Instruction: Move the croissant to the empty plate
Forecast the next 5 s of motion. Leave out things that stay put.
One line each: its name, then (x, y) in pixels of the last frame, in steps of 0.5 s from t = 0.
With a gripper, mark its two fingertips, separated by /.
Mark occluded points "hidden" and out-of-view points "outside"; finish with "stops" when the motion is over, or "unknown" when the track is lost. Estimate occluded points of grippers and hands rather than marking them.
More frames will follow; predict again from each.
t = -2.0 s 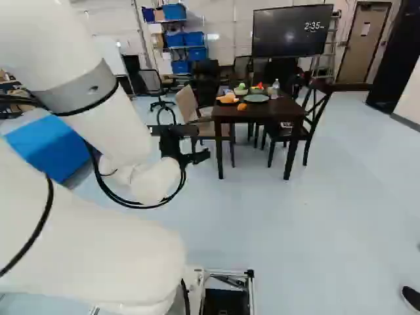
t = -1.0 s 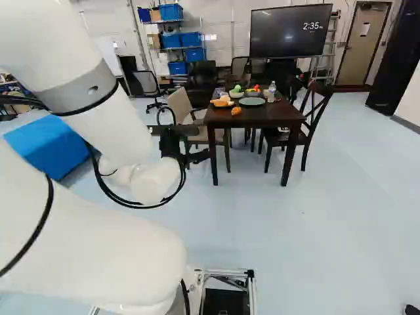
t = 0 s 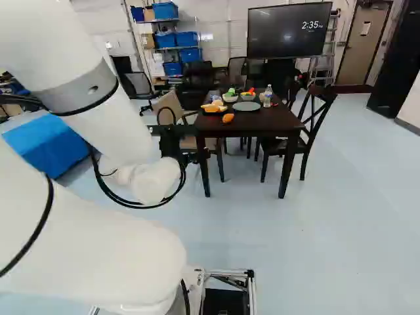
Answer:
golden-brown croissant: (228, 118) (226, 122) (224, 126) (222, 130) (219, 135) (215, 140) (211, 145) (209, 150) (207, 154) stops
black robot gripper: (178, 152)/(209, 153) (178, 152)/(209, 153) (178, 152)/(209, 153) (178, 152)/(209, 153) (178, 152)/(209, 153) (178, 152)/(209, 153) (178, 152)/(209, 153) (178, 152)/(209, 153) (178, 152)/(209, 153) (180, 147)/(210, 149) (184, 139)/(213, 142)

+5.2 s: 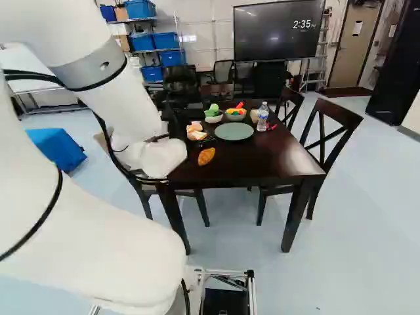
black robot gripper: (185, 136)/(214, 139) (185, 134)/(214, 138) (185, 133)/(213, 139) (187, 136)/(213, 143) (190, 139)/(214, 148) (194, 140)/(217, 152) (196, 139)/(220, 154) (197, 142)/(220, 156) stops

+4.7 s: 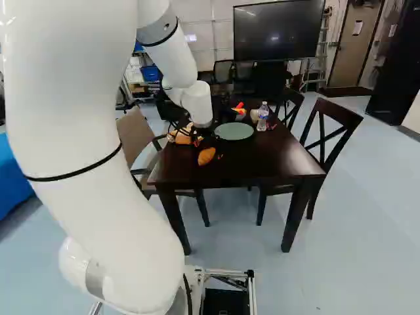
golden-brown croissant: (207, 156) (207, 156) (206, 156) (206, 156) (206, 156) (206, 155) (205, 149) (209, 140) (216, 129) (221, 122) (225, 117)
black robot gripper: (198, 143)/(220, 157) (200, 146)/(218, 156) (203, 148)/(215, 155) (203, 149)/(215, 155) (203, 149)/(215, 155) (203, 147)/(215, 153) (204, 141)/(215, 147) (208, 133)/(218, 138) (214, 122)/(224, 127) (219, 115)/(229, 120) (223, 112)/(233, 116)

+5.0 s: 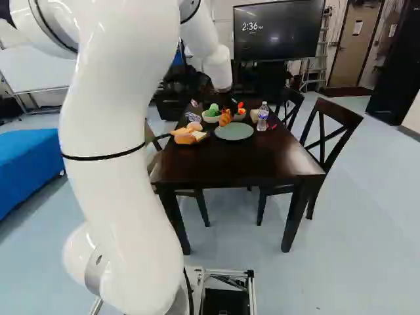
golden-brown croissant: (225, 117) (227, 121) (229, 124) (229, 128) (232, 132) stops
black robot gripper: (223, 112)/(233, 116) (225, 115)/(234, 119) (227, 118)/(236, 123) (227, 122)/(237, 127) (221, 120)/(242, 128) (220, 115)/(243, 125) (219, 112)/(242, 123) (217, 112)/(241, 123) (213, 115)/(236, 127) (205, 119)/(230, 131) (194, 121)/(219, 132)

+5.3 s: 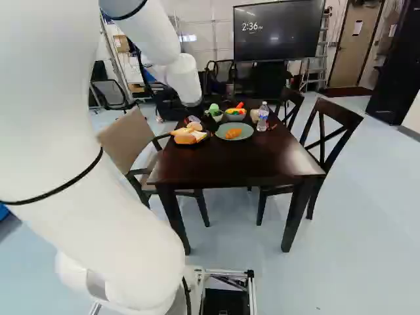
black robot gripper: (187, 122)/(213, 133) (178, 124)/(205, 135) (176, 126)/(204, 136) (176, 130)/(205, 138) (178, 133)/(207, 140) (181, 135)/(210, 141) (183, 141)/(212, 145) (184, 146)/(213, 149) (182, 149)/(212, 151) (180, 151)/(210, 152) (178, 152)/(209, 153)

